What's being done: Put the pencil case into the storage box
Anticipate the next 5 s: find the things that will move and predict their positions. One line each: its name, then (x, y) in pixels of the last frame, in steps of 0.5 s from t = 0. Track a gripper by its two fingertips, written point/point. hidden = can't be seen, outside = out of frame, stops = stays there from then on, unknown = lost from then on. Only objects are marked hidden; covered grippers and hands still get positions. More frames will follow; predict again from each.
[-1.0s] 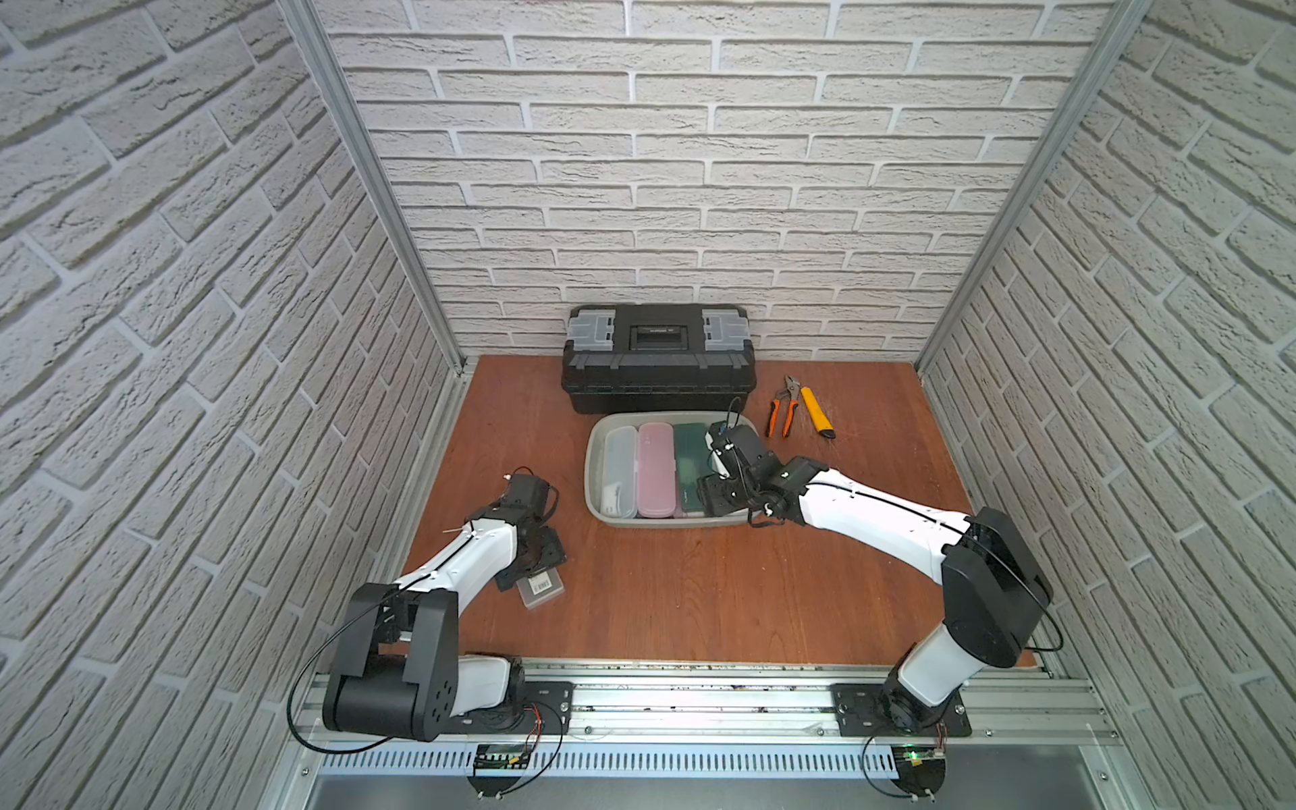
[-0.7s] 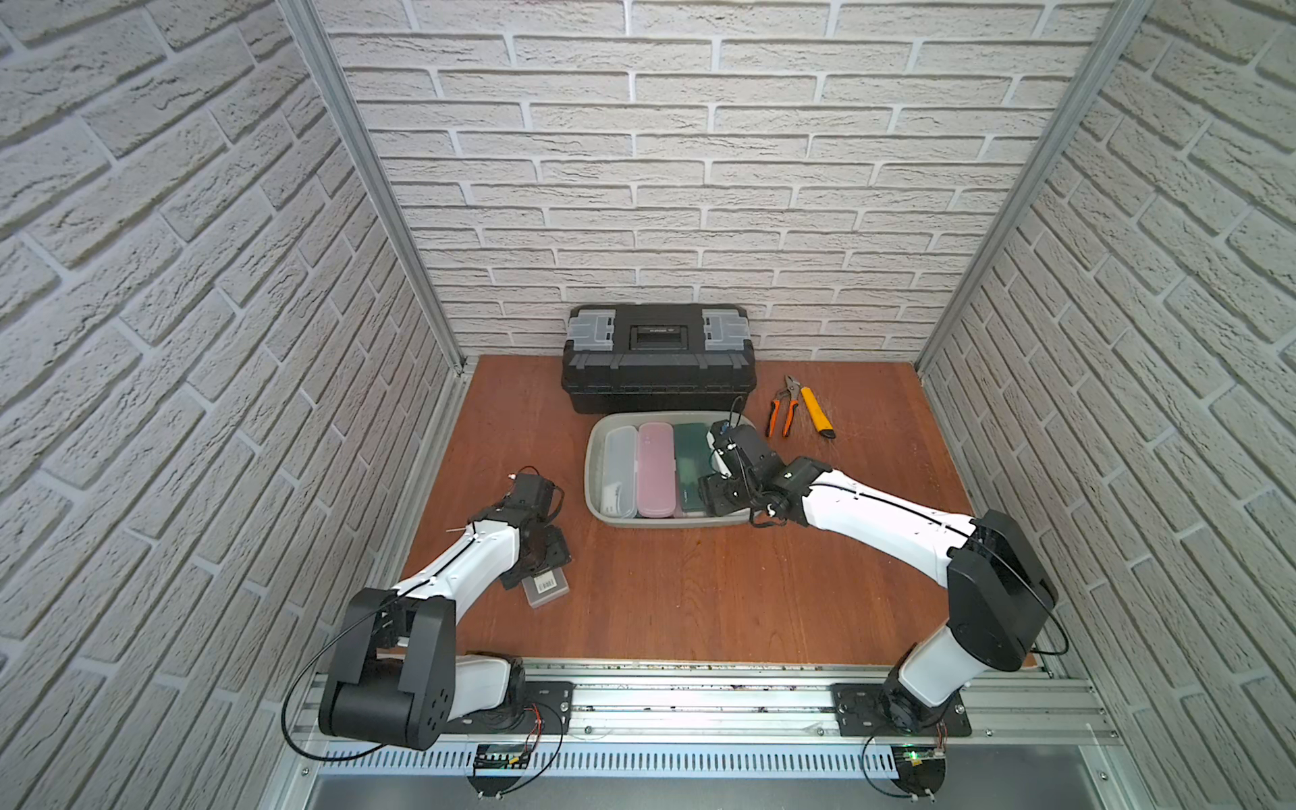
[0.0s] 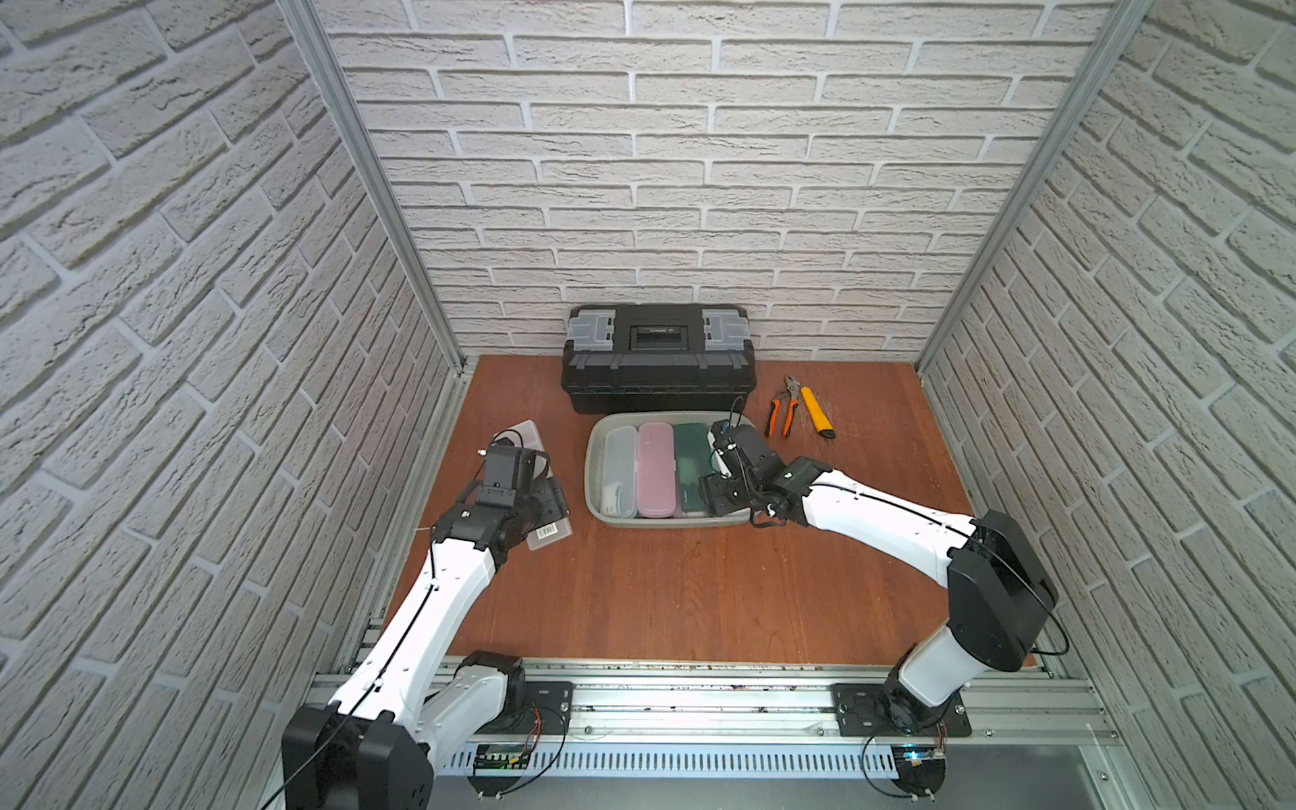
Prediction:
translucent white pencil case: (535, 484) (618, 443) (636, 452) (636, 462) (634, 464) (632, 464) (626, 464) stops
robot's left gripper: (524, 510)/(561, 495) (602, 458)/(637, 455) (620, 469)/(654, 468) (607, 464)/(654, 464) (562, 444)/(612, 442) (544, 463)/(595, 458) (540, 466)/(591, 460) (529, 470)/(580, 462) (488, 463)/(542, 454) (451, 477)/(503, 464) (469, 482)/(518, 473)
robot's right gripper: (701, 493)/(732, 483) (713, 478)/(745, 470) (717, 477)/(750, 469) (716, 478)/(749, 470) (679, 475)/(707, 469) (639, 482)/(665, 476) (622, 487)/(646, 481) (636, 459)/(660, 454) (776, 436)/(829, 440) (844, 478)/(897, 485) (834, 468)/(884, 472)

